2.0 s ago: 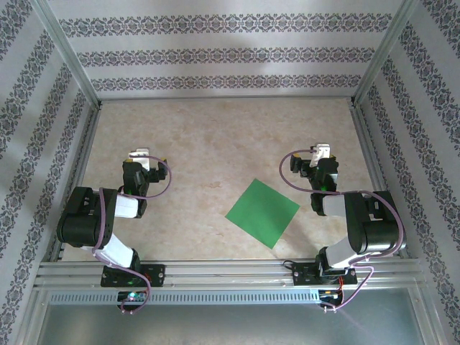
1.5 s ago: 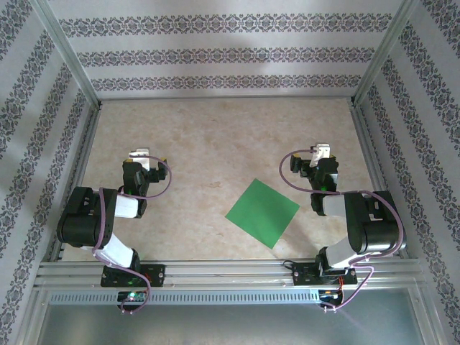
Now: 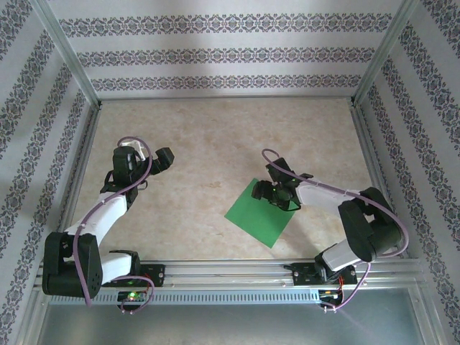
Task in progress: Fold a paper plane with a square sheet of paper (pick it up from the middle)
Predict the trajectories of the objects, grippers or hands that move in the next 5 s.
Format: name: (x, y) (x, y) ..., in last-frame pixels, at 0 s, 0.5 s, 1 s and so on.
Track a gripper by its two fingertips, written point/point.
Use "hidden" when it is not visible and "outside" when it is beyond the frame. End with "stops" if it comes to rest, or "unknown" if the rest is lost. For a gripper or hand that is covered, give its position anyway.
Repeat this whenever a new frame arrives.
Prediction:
green paper sheet: (262, 213) (228, 192) (211, 191) (211, 191) (211, 191) (210, 191) (214, 188) (231, 177) (226, 187) (222, 190) (220, 189)
robot's left gripper: (150, 160)/(170, 152) (151, 161)/(171, 153) (161, 167)/(181, 158) (194, 185)/(215, 183) (203, 189)/(221, 189) (202, 189)/(218, 189) (208, 190)/(216, 190) (224, 175)/(228, 173) (215, 184)/(220, 183) (212, 188)/(216, 187) (209, 187)/(215, 185)
robot's right gripper: (256, 195)/(274, 202) (224, 175)/(240, 178) (208, 170)/(224, 168) (253, 171)/(275, 176) (259, 171)/(281, 177) (257, 171)/(278, 177) (257, 170)/(278, 177) (257, 162)/(274, 171) (245, 176)/(256, 182) (230, 182)/(233, 183) (228, 188)/(231, 189)

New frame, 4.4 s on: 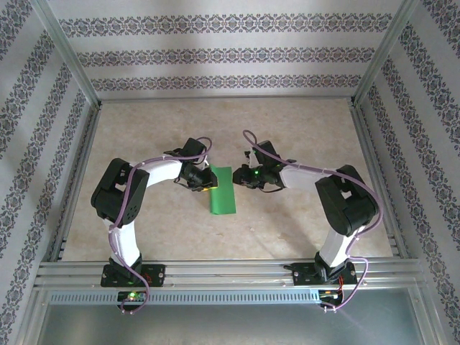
robot's left gripper: (212, 188)/(216, 187) (210, 187)/(215, 185) (203, 186)/(217, 183) (201, 189)/(212, 188) (201, 190)/(208, 189) (201, 190)/(209, 190) (201, 190)/(209, 190) (201, 190)/(209, 190) (201, 190)/(209, 190) (200, 187)/(209, 188) (215, 185)/(219, 184)
robot's right gripper: (233, 181)/(237, 182) (229, 189)/(232, 190) (227, 188)/(230, 189) (228, 184)/(234, 187) (235, 174)/(241, 177) (235, 175)/(241, 178) (230, 180)/(235, 182) (222, 186)/(226, 187) (222, 187)/(225, 189) (224, 189)/(226, 190) (225, 189)/(227, 190)

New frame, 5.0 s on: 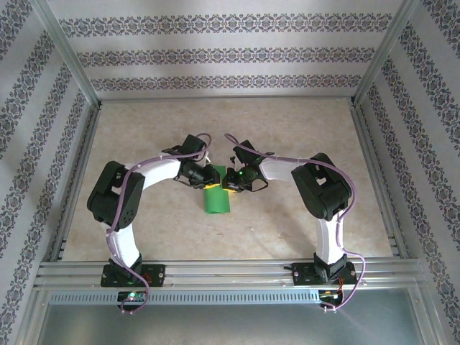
robot's left gripper: (215, 185)/(219, 183) (205, 192)/(208, 191) (202, 189)/(205, 188) (206, 203)/(209, 202) (205, 202)/(209, 201) (207, 211)/(210, 210) (201, 191)/(204, 189) (208, 185)/(210, 184) (200, 184)/(202, 183) (207, 176)/(210, 174) (203, 178)/(206, 177)

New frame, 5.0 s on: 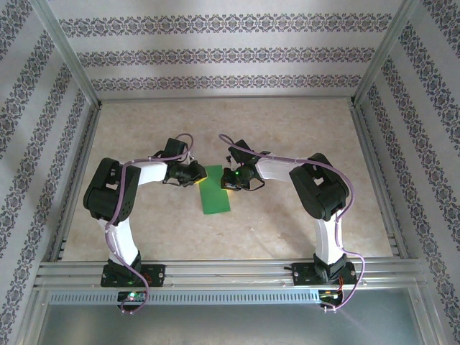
green paper sheet: (213, 190) (213, 190) (213, 190) (218, 188) (231, 182) stops
robot's left gripper: (203, 178)/(205, 177) (204, 172)/(207, 171) (203, 171)/(206, 169) (186, 161)/(189, 159) (219, 177)/(222, 176) (221, 179)/(224, 178) (221, 181)/(223, 180) (221, 181)/(223, 180) (221, 181)/(223, 179) (223, 172)/(225, 171) (222, 177)/(224, 176)
robot's right gripper: (225, 189)/(227, 190) (225, 189)/(227, 190) (225, 189)/(227, 190) (227, 188)/(228, 189) (241, 182)/(243, 182) (238, 181)/(241, 181) (249, 191)/(256, 195) (243, 197)/(250, 201) (242, 196)/(245, 198) (246, 198)/(246, 198) (241, 194)/(241, 194)

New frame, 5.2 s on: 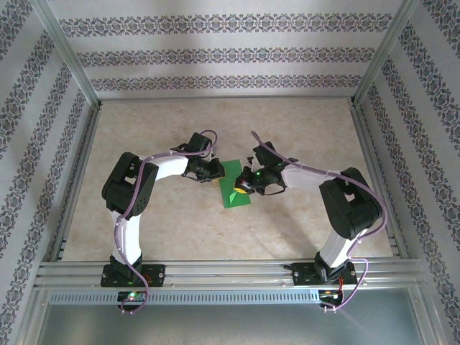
robot's left gripper: (221, 177)/(224, 176) (221, 177)/(223, 177) (221, 177)/(223, 177) (221, 177)/(223, 177) (208, 172)/(211, 171) (206, 175)/(209, 174) (222, 183)/(223, 183) (225, 183)/(225, 183) (222, 187)/(222, 187) stops
robot's right gripper: (235, 189)/(235, 189) (229, 187)/(229, 187) (228, 188)/(228, 188) (228, 188)/(228, 188) (225, 186)/(230, 188) (224, 185)/(229, 188) (229, 188)/(229, 188) (229, 188)/(229, 188) (229, 188)/(229, 188) (236, 180)/(236, 180) (239, 184)/(239, 184)

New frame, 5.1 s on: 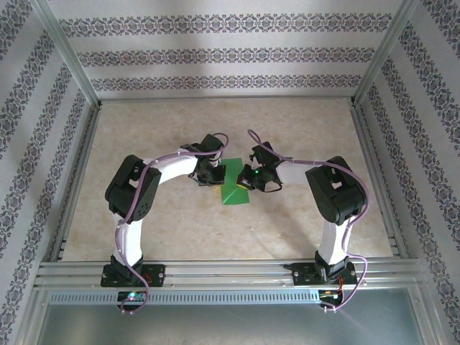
robot's left gripper: (221, 184)/(221, 184) (230, 192)/(232, 191) (231, 196)/(232, 195) (219, 207)/(220, 207) (228, 193)/(228, 193) (227, 199)/(227, 199) (227, 199)/(227, 199) (226, 200)/(226, 200) (227, 189)/(231, 188) (221, 185)/(224, 184) (220, 187)/(223, 186)
robot's right gripper: (239, 184)/(239, 184) (239, 184)/(239, 184) (239, 184)/(239, 184) (238, 185)/(238, 185) (238, 184)/(238, 185) (238, 183)/(239, 183) (231, 189)/(231, 189) (246, 175)/(246, 175) (248, 174)/(254, 178) (238, 183)/(244, 189) (232, 182)/(237, 187)

